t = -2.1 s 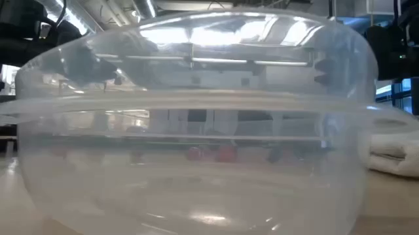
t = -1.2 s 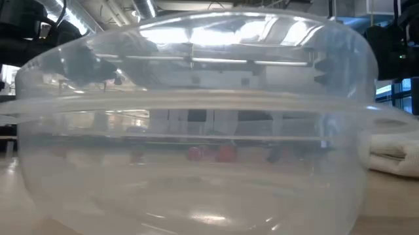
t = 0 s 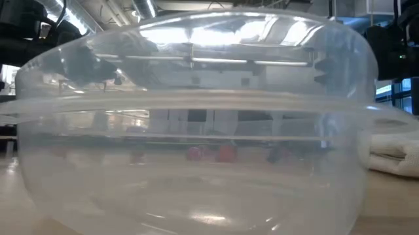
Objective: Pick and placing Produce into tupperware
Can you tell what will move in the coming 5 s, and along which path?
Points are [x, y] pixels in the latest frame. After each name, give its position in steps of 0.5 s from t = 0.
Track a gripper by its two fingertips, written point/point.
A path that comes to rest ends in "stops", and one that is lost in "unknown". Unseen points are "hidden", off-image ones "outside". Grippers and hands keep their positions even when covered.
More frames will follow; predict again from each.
robot's left gripper: [116, 77]/[117, 71] [116, 77]/[117, 71] [116, 77]/[117, 71] [116, 77]/[117, 71] [116, 76]/[117, 71] [116, 76]/[117, 70] [119, 78]/[120, 70] [125, 80]/[126, 72] stops
robot's right gripper: [317, 69]/[316, 80] [317, 69]/[316, 80] [317, 69]/[316, 80] [317, 69]/[316, 80] [317, 68]/[316, 80] [317, 68]/[316, 80] [318, 55]/[316, 67] [299, 55]/[300, 65] [289, 96]/[291, 101] [302, 123]/[303, 120] [293, 119]/[295, 117]

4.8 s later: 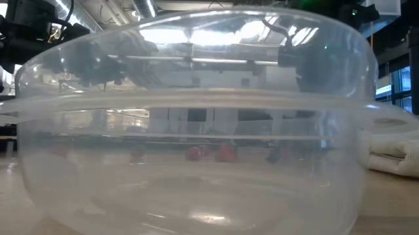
robot's right gripper: [297, 120]/[299, 118] [288, 116]/[290, 115] [283, 114]/[286, 113] [283, 114]/[285, 113] [253, 92]/[253, 91] [219, 97]/[216, 94] [208, 133]/[194, 127] [198, 143]/[182, 136] [199, 157]/[182, 148] [197, 168]/[183, 159] [194, 167]/[186, 162]

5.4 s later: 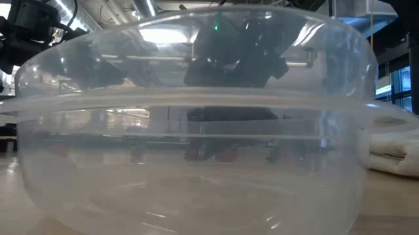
red cherry with stem: [194, 154] [194, 131] [185, 98] [176, 62] [179, 89] [189, 112] [210, 130] [215, 136] [209, 133] [207, 146] [205, 159]
robot's right gripper: [192, 166]/[188, 163] [193, 138]/[191, 136] [180, 106]/[177, 105] [166, 60]/[164, 66] [168, 69]/[167, 79] [173, 155]/[174, 156] [205, 142]/[204, 141] [201, 153]/[200, 151] [203, 152]/[200, 150] [203, 151]/[200, 149] [217, 121]/[212, 125]

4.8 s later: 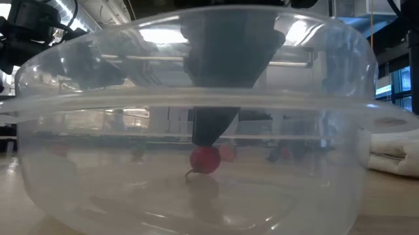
robot's left gripper: [124, 82]/[126, 77] [124, 82]/[126, 77] [122, 87]/[125, 81] [121, 90]/[124, 85] stops
robot's right gripper: [205, 150]/[200, 147] [232, 57]/[230, 66] [240, 102]/[235, 99] [230, 129]/[226, 124] [225, 130]/[224, 125] [226, 130]/[225, 125] [216, 134]/[217, 127] [223, 152]/[222, 143] [231, 166]/[228, 157] [226, 165]/[224, 157] [223, 163]/[222, 158]

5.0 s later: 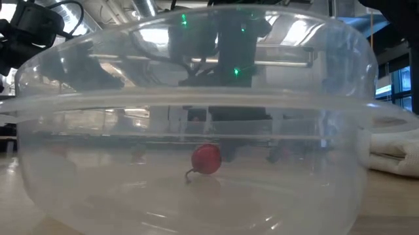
red cherry with stem: [206, 159] [206, 159] [206, 159] [206, 159] [203, 159] [189, 159] [174, 159] [170, 159] stops
strawberry with green leaves: [226, 153] [222, 123] [218, 92] [218, 83] [230, 109] [265, 139] [299, 169] [304, 175] stops
robot's left gripper: [121, 92]/[124, 87] [121, 92]/[124, 87] [122, 91]/[124, 83] [112, 64]/[96, 48] [98, 61]/[75, 45] [95, 67]/[73, 50] [93, 64]/[70, 46] [94, 64]/[70, 45] [88, 63]/[61, 43] [80, 81]/[48, 67] [83, 117]/[55, 117]
robot's right gripper: [223, 163]/[222, 158] [220, 129]/[221, 127] [192, 68]/[197, 77] [219, 107]/[223, 113] [210, 110]/[215, 116] [192, 100]/[199, 110] [194, 99]/[203, 112] [219, 44]/[219, 56] [247, 34]/[243, 47] [285, 39]/[275, 56] [275, 48]/[269, 63]

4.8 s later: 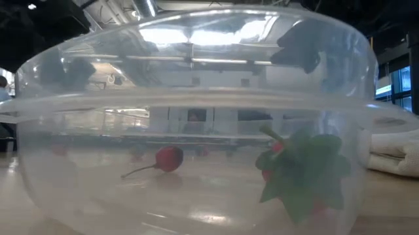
strawberry with green leaves: [302, 175] [302, 175] [302, 175] [302, 175] [302, 175] [302, 175] [302, 175] [302, 175] [302, 175] [301, 174] [282, 171]
small red fruit: [60, 151] [60, 151] [60, 151] [60, 151] [60, 151] [67, 134] [107, 90] [154, 64] [172, 104] [164, 128] [132, 143]
clear plastic container: [195, 127] [195, 127] [195, 127] [195, 127] [195, 127] [195, 127] [195, 127] [195, 127] [195, 127] [193, 127] [185, 128]
robot's left gripper: [85, 103]/[62, 97] [73, 129]/[37, 130] [71, 155]/[36, 163] [71, 158]/[39, 165] [63, 160]/[48, 163] [78, 143]/[64, 145] [123, 79]/[108, 77] [161, 74]/[142, 72] [180, 110]/[159, 111] [177, 135]/[157, 137] [177, 132]/[157, 134]

